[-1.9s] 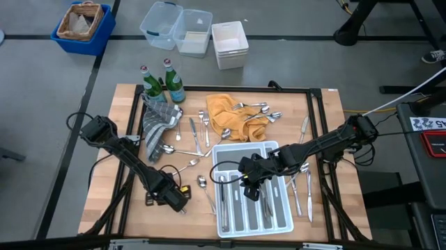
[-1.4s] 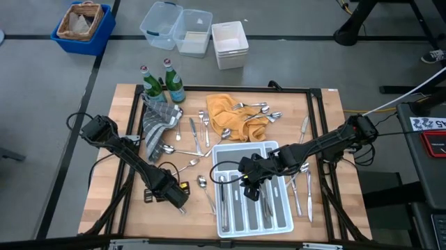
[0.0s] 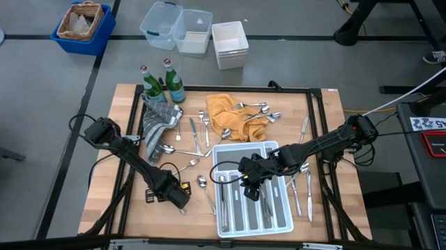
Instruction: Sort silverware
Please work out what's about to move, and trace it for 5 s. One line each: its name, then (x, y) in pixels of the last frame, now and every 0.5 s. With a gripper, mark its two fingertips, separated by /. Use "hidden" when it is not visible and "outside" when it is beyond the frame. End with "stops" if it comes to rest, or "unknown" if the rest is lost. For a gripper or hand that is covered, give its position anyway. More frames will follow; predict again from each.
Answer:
silver table knife: (169, 194) (169, 194) (170, 192) (172, 192) (181, 194) (192, 195) (206, 194) (220, 193) (225, 196) (224, 200) (224, 202)
robot's left gripper: (170, 198)/(175, 197) (170, 197)/(175, 196) (170, 196)/(174, 196) (172, 196)/(173, 196) (178, 198)/(179, 198) (204, 203)/(204, 203) (221, 195)/(222, 194) (227, 199)/(228, 199) (223, 208)/(224, 208) (220, 208)/(222, 208) (218, 208)/(221, 210)
robot's right gripper: (241, 185)/(242, 181) (249, 174)/(250, 170) (283, 146)/(285, 141) (280, 156)/(282, 152) (277, 159)/(279, 155) (277, 159)/(279, 155) (278, 159)/(279, 155) (278, 157)/(280, 155) (281, 147)/(283, 146) (283, 142)/(284, 141) (284, 134)/(286, 134)

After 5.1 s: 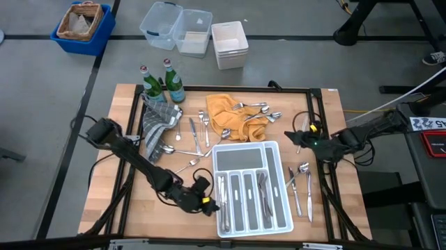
robot's left gripper: (216, 207)/(218, 208) (193, 185)/(195, 188) (184, 176)/(186, 180) (187, 170)/(190, 173) (188, 168)/(191, 171) (188, 168)/(191, 171) (188, 168)/(191, 171) (188, 168)/(191, 171) (188, 168)/(191, 171) (188, 168)/(191, 171) (184, 165)/(187, 168)
robot's right gripper: (285, 132)/(287, 133) (293, 130)/(295, 132) (297, 131)/(300, 134) (302, 134)/(306, 136) (301, 133)/(305, 134) (300, 133)/(304, 135) (300, 132)/(304, 133) (299, 131)/(303, 133) (297, 131)/(301, 132) (298, 132)/(302, 133) (301, 132)/(302, 133)

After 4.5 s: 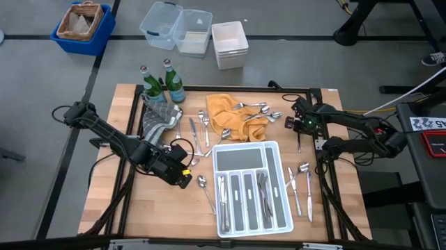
silver table knife: (298, 133) (296, 131) (293, 129) (282, 126) (269, 129) (254, 150) (237, 181) (226, 196) (227, 198) (226, 200) (225, 202)
robot's left gripper: (188, 168)/(191, 171) (184, 165)/(187, 168) (181, 161)/(184, 164) (179, 159)/(182, 162) (176, 155)/(179, 158) (177, 154)/(179, 158) (177, 155)/(180, 158) (177, 155)/(180, 158) (177, 159)/(179, 162) stops
robot's right gripper: (298, 132)/(302, 133) (301, 132)/(302, 133) (296, 131)/(297, 131) (282, 124)/(283, 125) (269, 126)/(270, 127) (252, 143)/(253, 144) (235, 178)/(236, 178) (222, 197)/(223, 196) (228, 196)/(229, 196) stops

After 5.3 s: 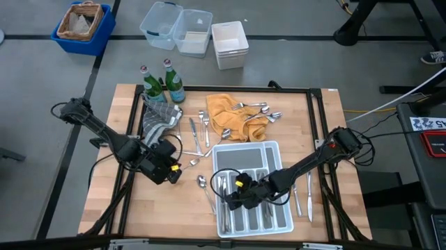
silver fork: (184, 168) hidden hidden hidden hidden hidden hidden (200, 173) (225, 175) (248, 184) (265, 193)
robot's left gripper: (179, 162)/(182, 165) (180, 161)/(183, 164) (188, 165)/(190, 169) (188, 161)/(190, 164) (187, 161)/(190, 164) (189, 163)/(189, 163) (192, 164)/(192, 164) (204, 168)/(204, 168) (230, 175)/(230, 175) (261, 186)/(261, 186) (268, 192)/(269, 192)
robot's right gripper: (228, 201)/(232, 199) (228, 187)/(231, 185) (240, 175)/(244, 172) (247, 170)/(251, 167) (250, 170)/(254, 167) (254, 164)/(257, 161) (261, 158)/(264, 154) (271, 155)/(274, 152) (278, 144)/(282, 141) (280, 140)/(284, 136) (280, 141)/(283, 136)

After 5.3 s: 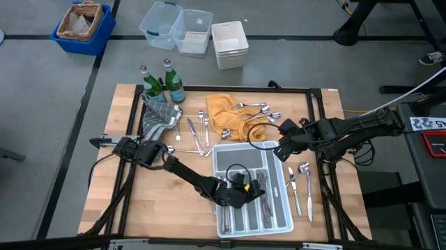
robot's left gripper: (264, 193)/(264, 192) (261, 193)/(262, 193) (261, 191)/(264, 189) (269, 191)/(271, 190) (266, 185)/(268, 186) (216, 167)/(219, 170) (194, 160)/(195, 163) (193, 169)/(195, 172) (200, 173)/(202, 175) stops
robot's right gripper: (279, 141)/(283, 136) (279, 141)/(283, 137) (278, 141)/(282, 137) (279, 148)/(283, 144) (284, 155)/(288, 152) (289, 165)/(294, 164) (292, 171)/(297, 172) (297, 171)/(302, 172) stops

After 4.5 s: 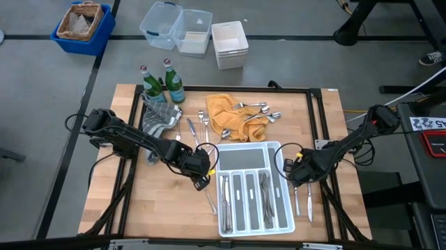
silver spoon: (297, 176) (296, 177) (296, 178) (295, 179) (289, 181) (263, 181) (257, 192) (257, 196) (253, 198) stops
robot's left gripper: (200, 173)/(202, 175) (202, 173)/(204, 176) (201, 174)/(203, 177) (199, 179)/(201, 182) (195, 186)/(197, 188) (197, 184)/(199, 186) (197, 184)/(200, 185) (205, 195)/(207, 196) (205, 193)/(208, 193) stops
robot's right gripper: (296, 171)/(302, 173) (295, 172)/(300, 173) (296, 172)/(297, 172) (296, 172)/(297, 172) (290, 175)/(290, 175) (259, 178)/(259, 178) (252, 187)/(253, 187) (253, 190)/(254, 189) stops

